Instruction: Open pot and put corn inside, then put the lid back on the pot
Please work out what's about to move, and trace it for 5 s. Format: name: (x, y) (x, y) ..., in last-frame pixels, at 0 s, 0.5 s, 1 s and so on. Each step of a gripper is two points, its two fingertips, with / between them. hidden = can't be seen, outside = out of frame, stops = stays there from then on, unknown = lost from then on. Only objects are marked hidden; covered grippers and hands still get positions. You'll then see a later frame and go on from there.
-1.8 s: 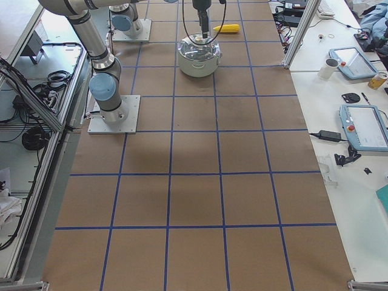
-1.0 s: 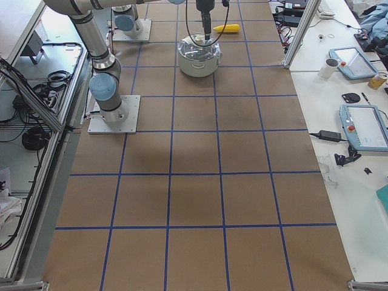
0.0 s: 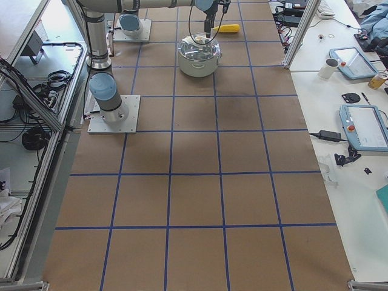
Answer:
glass pot lid: (198, 47) (198, 47) (198, 47) (198, 47) (198, 47) (198, 47) (198, 47) (201, 54) (204, 62) (207, 70) (207, 72)
yellow corn cob: (227, 28) (227, 28) (227, 28) (227, 28) (227, 28) (226, 25) (224, 20) (218, 23) (211, 26) (205, 30) (201, 36)
left gripper: (209, 38)/(207, 33) (201, 41)/(201, 37) (198, 43)/(198, 39) (199, 43)/(199, 39) (199, 44)/(199, 40) (199, 44)/(199, 41) (199, 42)/(199, 41) (204, 50)/(203, 48) (208, 57)/(208, 55) (212, 65)/(212, 62) (211, 66)/(211, 64)
right gripper: outside (226, 21)/(226, 17) (226, 23)/(226, 19) (226, 26)/(226, 22) (227, 30)/(226, 26) (226, 28)/(225, 24) (224, 23)/(224, 19) (218, 26)/(218, 22) (212, 29)/(212, 26) (206, 33)/(206, 29) (202, 39)/(202, 35)

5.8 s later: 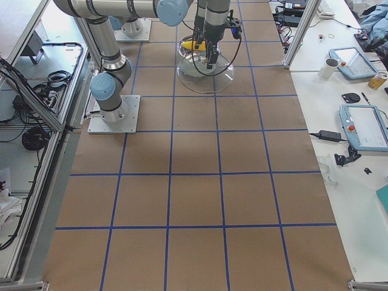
glass pot lid: (206, 73) (206, 73) (206, 70) (206, 59) (203, 51) (201, 43) (199, 41) (198, 41) (197, 42) stops
yellow corn cob: (196, 45) (198, 52) (199, 56) stops
left gripper: (210, 69)/(210, 66) (210, 69)/(210, 66) (210, 65)/(210, 63) (210, 54)/(209, 51) (207, 46)/(207, 44) (204, 39)/(204, 37) (202, 37)/(202, 35) (201, 38)/(201, 36) stops

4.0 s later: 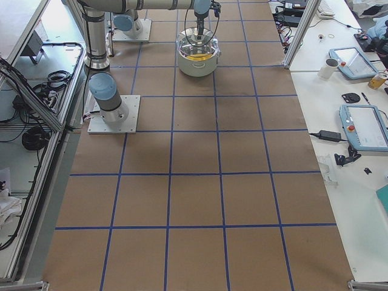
left gripper: (199, 39)/(199, 36) (201, 40)/(201, 37) (201, 41)/(201, 39) (201, 42)/(201, 39) (201, 42)/(201, 40) (201, 43)/(201, 40) (201, 43)/(201, 40) (202, 43)/(202, 39) (207, 42)/(207, 38) (212, 41)/(211, 37) (215, 41)/(213, 36)

